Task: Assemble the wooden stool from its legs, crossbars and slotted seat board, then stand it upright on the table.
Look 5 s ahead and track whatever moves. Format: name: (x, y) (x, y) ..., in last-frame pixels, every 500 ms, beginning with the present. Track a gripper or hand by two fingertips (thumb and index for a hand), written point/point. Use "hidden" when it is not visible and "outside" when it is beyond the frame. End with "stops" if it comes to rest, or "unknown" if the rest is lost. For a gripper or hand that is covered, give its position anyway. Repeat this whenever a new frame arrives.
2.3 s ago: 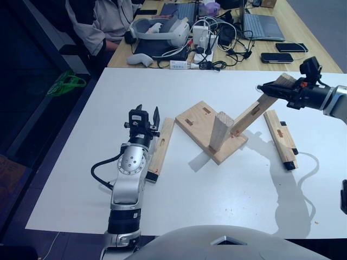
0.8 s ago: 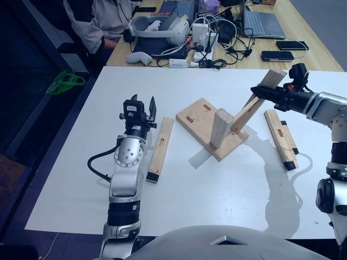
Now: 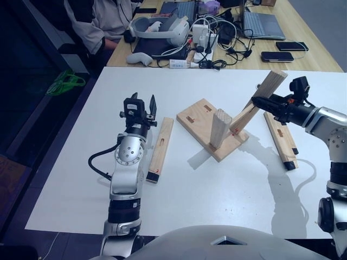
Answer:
partly assembled wooden stool: (226, 121) (224, 121) (222, 121) (219, 122) (218, 122) (220, 122) (219, 118) (218, 117) (212, 121) (207, 126) (204, 129)
left gripper: (137, 92)/(153, 94) (132, 87)/(149, 89) (127, 83)/(144, 84) (120, 77)/(137, 78) (120, 75)/(138, 75) (124, 76)/(142, 75) (124, 88)/(140, 87) (133, 103)/(148, 103) (140, 95)/(154, 96) (146, 88)/(161, 88) (147, 80)/(162, 80)
right gripper: (251, 99)/(258, 96) (249, 89)/(256, 86) (247, 79)/(254, 77) (245, 66)/(253, 63) (256, 22)/(262, 21) (243, 72)/(252, 67) (280, 2)/(286, 0) (285, 89)/(291, 88) (266, 89)/(272, 87) (246, 88)/(252, 87) (240, 91)/(245, 88)
hand on the left: outside outside outside outside (138, 2)/(142, 5) (147, 9)/(155, 13) (145, 1)/(149, 5) (137, 1)/(139, 4) (137, 3)/(140, 6) (138, 4)/(141, 9) (139, 5)/(142, 9)

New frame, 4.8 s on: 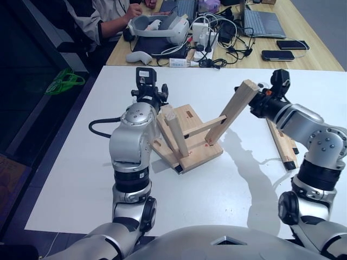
partly assembled wooden stool: (203, 128) (205, 131) (197, 138) (193, 146) (195, 148) (194, 149) (196, 147) (207, 136) (207, 136) (206, 131) (189, 97)
left gripper: (150, 83)/(165, 84) (143, 75)/(157, 75) (141, 75)/(156, 75) (141, 74)/(156, 75) (143, 73)/(158, 73) (148, 73)/(162, 73) (151, 73)/(166, 74) (143, 86)/(157, 87) (145, 87)/(160, 88) stops
right gripper: (235, 88)/(240, 87) (249, 96)/(253, 90) (247, 126)/(250, 117) (250, 139)/(253, 126) (249, 150)/(251, 134) (236, 163)/(238, 141) (227, 160)/(230, 137) (246, 129)/(253, 109) (251, 0)/(272, 0) (233, 119)/(246, 100) (230, 94)/(246, 80)

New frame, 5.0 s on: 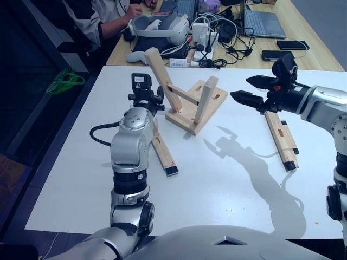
partly assembled wooden stool: (189, 97) (189, 98) (190, 100) (192, 106) (198, 113) (203, 120) (204, 119) (204, 119) (207, 105) (204, 100) (206, 101)
left gripper: (146, 85)/(160, 86) (152, 75)/(166, 76) (165, 55)/(178, 57) (164, 55)/(177, 60) (159, 83)/(171, 90) (155, 110)/(164, 120) (154, 129)/(163, 139) (182, 132)/(190, 141) (183, 107)/(195, 112) (172, 71)/(185, 75) (160, 83)/(175, 85)
right gripper: (230, 94)/(246, 80) (218, 93)/(233, 82) (199, 98)/(211, 85) (208, 105)/(217, 90) (205, 127)/(211, 111) (202, 148)/(204, 133) (199, 130)/(205, 115) (218, 146)/(222, 130) (207, 148)/(215, 135) (232, 104)/(245, 94) (281, 125)/(300, 123)

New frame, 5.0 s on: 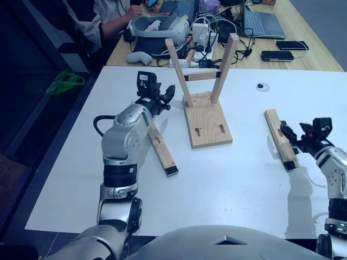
slotted wooden leg: (281, 139) (281, 139) (266, 139) (265, 139) stops
wooden crossbar with black ends: (289, 138) (289, 138) (286, 136) (283, 136) (280, 137) (279, 137) (278, 138) (276, 138) (277, 138) (280, 137) (283, 119)
left gripper: (160, 83)/(175, 85) (162, 83)/(176, 86) (163, 84)/(177, 87) (162, 86)/(175, 89) (157, 85)/(171, 87) (158, 76)/(172, 79) (150, 87)/(165, 89) (142, 99)/(157, 100) (140, 98)/(154, 99) (138, 95)/(154, 96) (135, 86)/(151, 87)
right gripper: (281, 125)/(300, 123) (292, 134)/(311, 134) (273, 138)/(289, 134) (273, 136)/(286, 133) (277, 122)/(283, 121) (277, 126)/(283, 125) (274, 131)/(284, 130) (272, 135)/(284, 134) (274, 139)/(285, 138) (277, 143)/(287, 142) (280, 127)/(290, 127)

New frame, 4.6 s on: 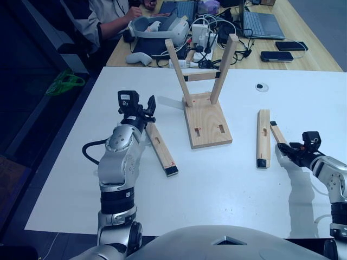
wooden crossbar with black ends: (280, 137) (284, 115) (288, 93) (256, 64) (210, 61) (194, 71) (191, 79) (192, 88) (192, 93) (191, 90) (189, 85)
left gripper: (138, 94)/(153, 95) (134, 84)/(150, 85) (130, 74)/(147, 75) (160, 44)/(175, 57) (195, 56)/(200, 73) (201, 70)/(200, 88) (202, 79)/(200, 88) (203, 85)/(200, 91) (202, 91)/(200, 96) (201, 87)/(198, 93) (194, 79)/(194, 86)
right gripper: (278, 144)/(287, 143) (281, 123)/(290, 123) (284, 103)/(294, 102) (254, 78)/(263, 77) (210, 79)/(220, 75) (196, 88)/(206, 84) (195, 93)/(204, 88) (196, 97)/(207, 91) (194, 102)/(212, 94) (191, 109)/(209, 90) (198, 93)/(219, 79)
hand on the left: (138, 8)/(142, 11) (138, 8)/(142, 11) (138, 8)/(142, 11) (138, 7)/(142, 11) (130, 6)/(135, 11) outside outside outside outside outside outside

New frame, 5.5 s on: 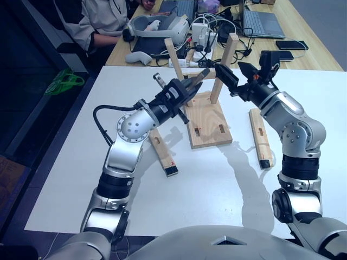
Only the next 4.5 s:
slotted wooden leg: (160, 147) (160, 147) (160, 147) (160, 147) (160, 147) (160, 147) (160, 147) (161, 147) (165, 146) (169, 145)
wooden crossbar with black ends: (194, 83) (195, 93) (194, 102) (164, 104) (134, 106) (129, 118) (125, 126) (135, 134) (146, 130) (156, 126)
left gripper: (200, 77)/(203, 82) (203, 86)/(205, 91) (204, 94)/(206, 99) (174, 91)/(177, 97) (139, 90)/(144, 98) (117, 104)/(126, 112) (115, 116)/(123, 120) (127, 124)/(134, 128) (140, 122)/(146, 125) (153, 120)/(159, 122)
right gripper: (215, 64)/(238, 62) (205, 68)/(228, 65) (194, 73)/(217, 68) (198, 71)/(221, 67) (206, 69)/(230, 68) (210, 77)/(234, 76) (211, 80)/(234, 80) (211, 82)/(234, 81) (219, 86)/(242, 84) (227, 89)/(251, 87)

